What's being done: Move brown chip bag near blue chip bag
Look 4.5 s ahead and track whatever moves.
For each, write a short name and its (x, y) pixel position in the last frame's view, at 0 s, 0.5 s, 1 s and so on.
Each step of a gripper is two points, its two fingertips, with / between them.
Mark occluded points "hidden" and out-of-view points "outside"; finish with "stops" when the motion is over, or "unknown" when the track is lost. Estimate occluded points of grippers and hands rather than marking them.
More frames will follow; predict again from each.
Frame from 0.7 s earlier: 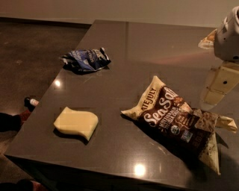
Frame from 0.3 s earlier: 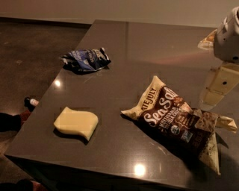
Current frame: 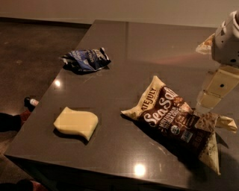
brown chip bag: (180, 122) (180, 122) (180, 122) (180, 122) (180, 122) (173, 111) (160, 96) (146, 81) (133, 70) (125, 62)
robot gripper: (201, 111)/(197, 51) (191, 122)/(190, 64) (183, 126)/(185, 79) (176, 128)/(180, 94) (170, 129)/(174, 109) (163, 114)/(166, 107) (150, 96)/(153, 90) (138, 80)/(141, 75) (126, 69)/(129, 64) (118, 61)/(121, 57)

